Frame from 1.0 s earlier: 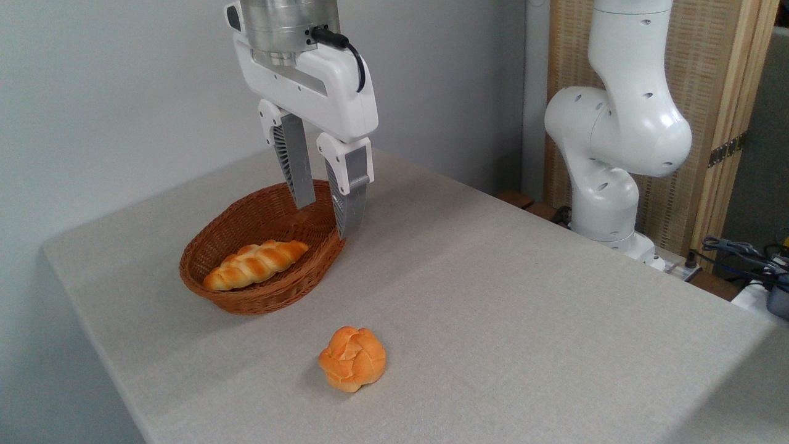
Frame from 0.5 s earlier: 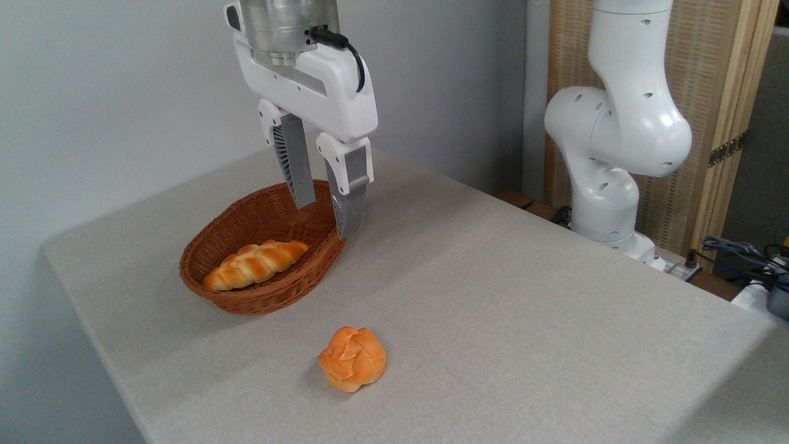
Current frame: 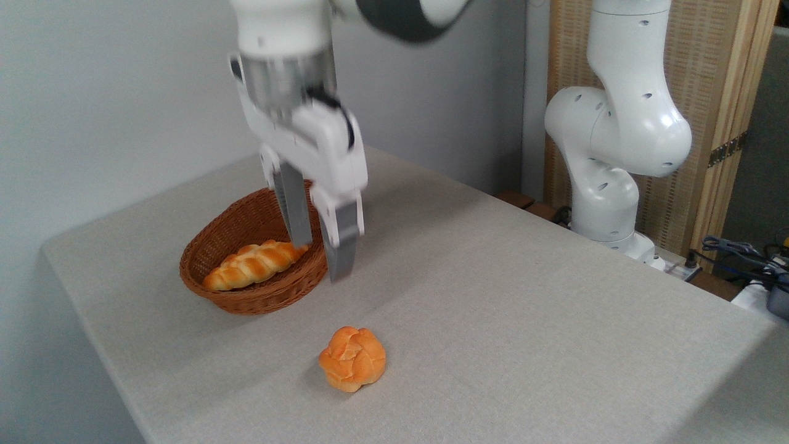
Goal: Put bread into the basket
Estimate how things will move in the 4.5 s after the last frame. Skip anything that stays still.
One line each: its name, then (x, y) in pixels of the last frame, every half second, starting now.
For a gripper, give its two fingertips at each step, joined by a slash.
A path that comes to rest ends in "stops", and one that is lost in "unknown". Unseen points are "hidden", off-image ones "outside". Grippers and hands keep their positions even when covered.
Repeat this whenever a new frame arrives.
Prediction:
round orange bread roll: (353, 359) (353, 359) (353, 359) (353, 360) (350, 351) (337, 307) (325, 268) (315, 251) (305, 235) (300, 224)
robot gripper: (301, 244)/(339, 279) (329, 312)/(360, 349) (335, 324)/(364, 358) (342, 336)/(368, 367) (344, 336)/(368, 364) (331, 289)/(352, 314) (317, 246)/(336, 269) (298, 218)/(318, 243) (279, 191)/(300, 217) (268, 174)/(290, 201)

